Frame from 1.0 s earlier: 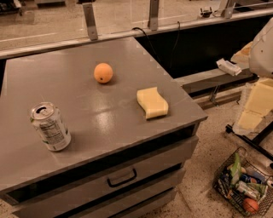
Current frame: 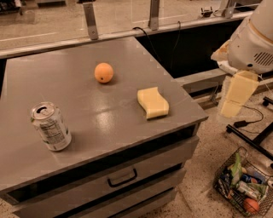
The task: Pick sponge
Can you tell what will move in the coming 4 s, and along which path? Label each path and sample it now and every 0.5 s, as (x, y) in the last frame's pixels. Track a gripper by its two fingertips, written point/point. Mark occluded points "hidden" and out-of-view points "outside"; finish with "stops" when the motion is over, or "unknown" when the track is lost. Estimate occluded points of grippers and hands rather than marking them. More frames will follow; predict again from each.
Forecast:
yellow sponge: (153, 103) (153, 103) (153, 103) (153, 103) (152, 103) (152, 105) (154, 103) (157, 97) (161, 92)
robot gripper: (224, 121)/(224, 70) (198, 115)/(199, 73) (179, 118)/(179, 79) (167, 125)/(166, 87) (154, 126)/(155, 92) (152, 124)/(151, 96) (153, 119)/(152, 94) (158, 112)/(155, 90) (162, 105)/(157, 85)

